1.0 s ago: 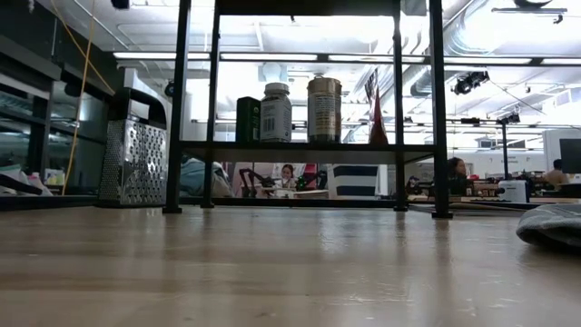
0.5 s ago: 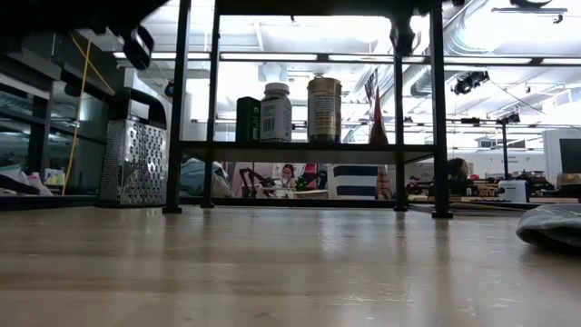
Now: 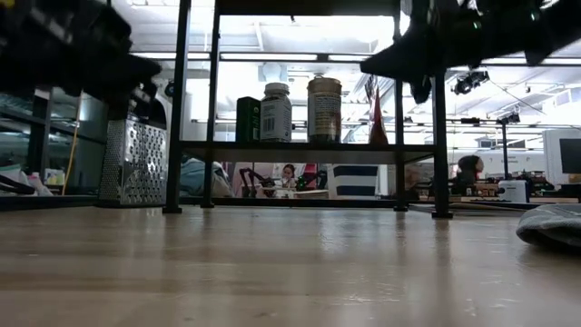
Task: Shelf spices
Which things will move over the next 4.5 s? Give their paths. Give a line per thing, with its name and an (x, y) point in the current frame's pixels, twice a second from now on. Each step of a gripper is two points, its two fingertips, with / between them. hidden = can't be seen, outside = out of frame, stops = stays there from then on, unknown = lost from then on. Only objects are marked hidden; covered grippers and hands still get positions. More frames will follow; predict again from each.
robot's left gripper: (161, 48)/(161, 48) (149, 109)/(149, 109) (165, 123)/(165, 123) (164, 124)/(164, 124) (152, 69)/(151, 68) (144, 64)/(144, 63) stops
robot's right gripper: (358, 65)/(358, 65) (389, 139)/(389, 139) (424, 188)/(424, 188) (431, 199)/(431, 199) (436, 146)/(436, 146) (445, 89)/(445, 89) stops

